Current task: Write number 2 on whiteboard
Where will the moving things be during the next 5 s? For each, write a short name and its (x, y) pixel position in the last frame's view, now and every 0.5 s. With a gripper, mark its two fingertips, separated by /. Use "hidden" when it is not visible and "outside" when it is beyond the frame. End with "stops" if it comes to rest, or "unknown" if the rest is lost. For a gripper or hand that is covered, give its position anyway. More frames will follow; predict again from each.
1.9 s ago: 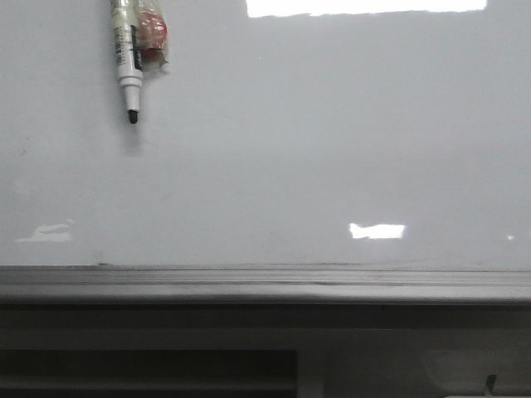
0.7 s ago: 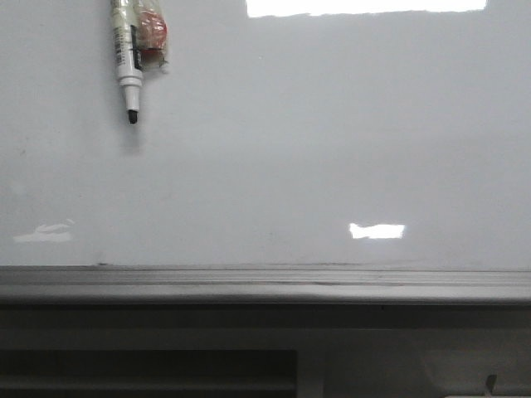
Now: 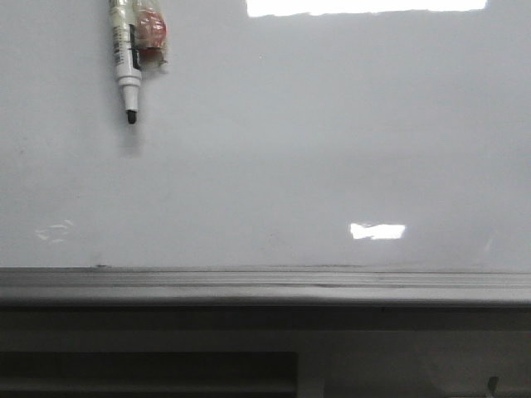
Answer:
black whiteboard marker with taped red magnet: (134, 46) (134, 46) (134, 46) (134, 46) (133, 47) (212, 41) (308, 55) (349, 63) (352, 67) hidden hidden
left gripper: outside outside (5, 27)/(0, 58) (138, 37)/(95, 70) (153, 59)/(118, 75) (228, 53)/(198, 59) (303, 99)/(276, 95) (334, 124)/(308, 114) (331, 124)/(306, 114) outside outside
right gripper: outside outside outside outside outside outside outside (438, 14)/(411, 2) (428, 15)/(399, 2) outside outside

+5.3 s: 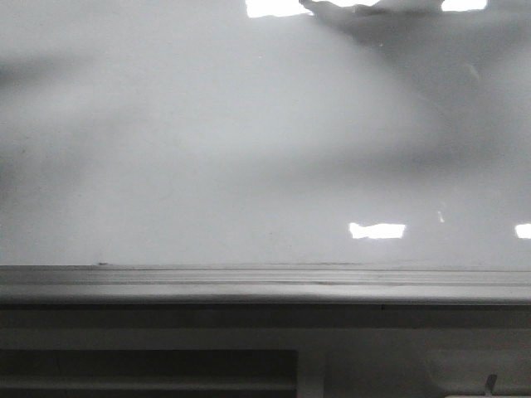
black whiteboard marker with taped red magnet: hidden hidden (452, 15) (492, 50) (464, 52) (392, 31) (342, 18) (329, 17) (223, 13) (91, 16) (127, 35)
left gripper: outside outside outside outside outside outside (365, 9)/(331, 7) (361, 11)/(324, 10) (353, 11)/(319, 11) outside (139, 23)/(112, 35)

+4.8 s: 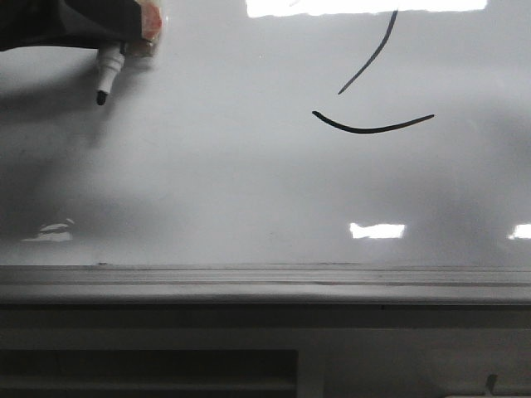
black whiteboard marker with taped red magnet: (122, 35) (134, 36) (146, 37) stops

